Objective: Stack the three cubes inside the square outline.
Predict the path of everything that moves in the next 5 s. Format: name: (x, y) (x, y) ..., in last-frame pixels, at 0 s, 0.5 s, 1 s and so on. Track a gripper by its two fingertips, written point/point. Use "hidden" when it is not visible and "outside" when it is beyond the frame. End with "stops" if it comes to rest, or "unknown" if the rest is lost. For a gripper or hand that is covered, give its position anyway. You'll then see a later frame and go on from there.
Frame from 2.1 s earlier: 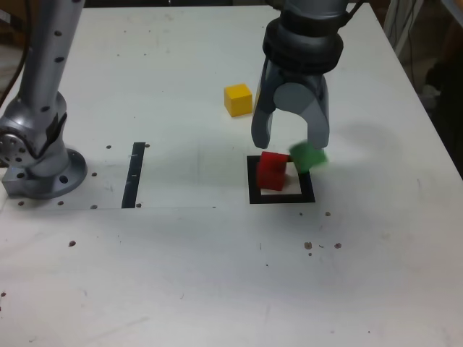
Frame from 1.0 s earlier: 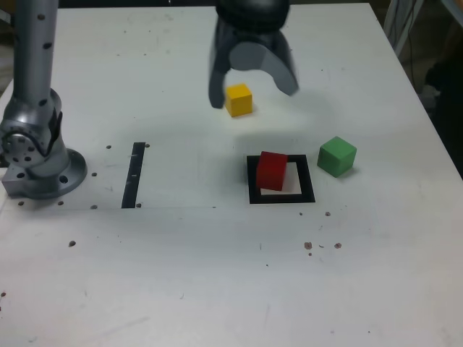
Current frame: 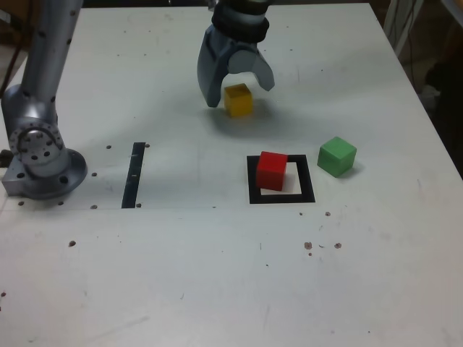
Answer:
yellow cube: (238, 100) (238, 100) (239, 100) (239, 95) (255, 108) (265, 126) (268, 144) (270, 150) stops
gripper: (257, 102)/(212, 99) (252, 109)/(216, 107) (241, 110)/(224, 110) (235, 101)/(227, 101) (252, 88)/(243, 86) (264, 141)/(254, 138) (264, 156)/(255, 153) (268, 159)/(258, 157) (274, 162)/(261, 158) (307, 173)/(251, 157) (338, 129)/(270, 115)

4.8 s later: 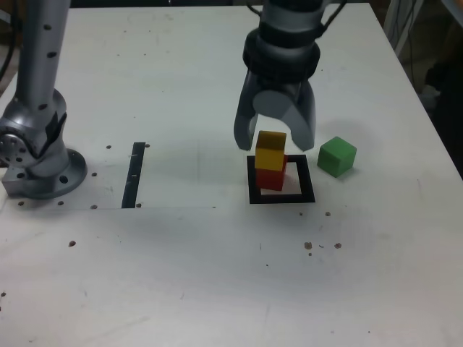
green cube: (336, 157) (336, 157) (336, 157) (336, 157) (334, 156) (334, 155) (336, 90) (275, 83) (265, 93) (262, 113) (265, 125)
gripper: (317, 152)/(252, 138) (379, 130)/(314, 104) (364, 166)/(317, 127) (356, 172)/(319, 140) (341, 173)/(317, 151) (336, 162)/(324, 152) (347, 94)/(338, 90) (257, 88)/(251, 87) (259, 97)/(254, 96) (258, 117)/(251, 115) (261, 128)/(253, 126)

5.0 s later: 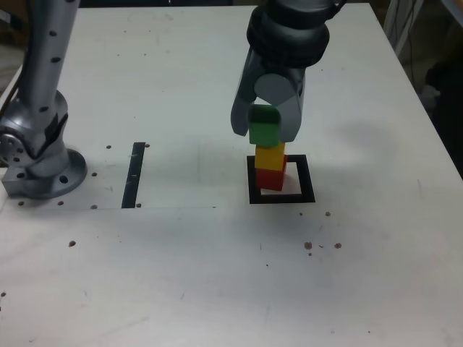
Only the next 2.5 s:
gripper: (261, 128)/(253, 126) (276, 135)/(254, 128) (309, 146)/(248, 129) (317, 105)/(244, 93) (238, 68)/(164, 60) (194, 135)/(129, 123)

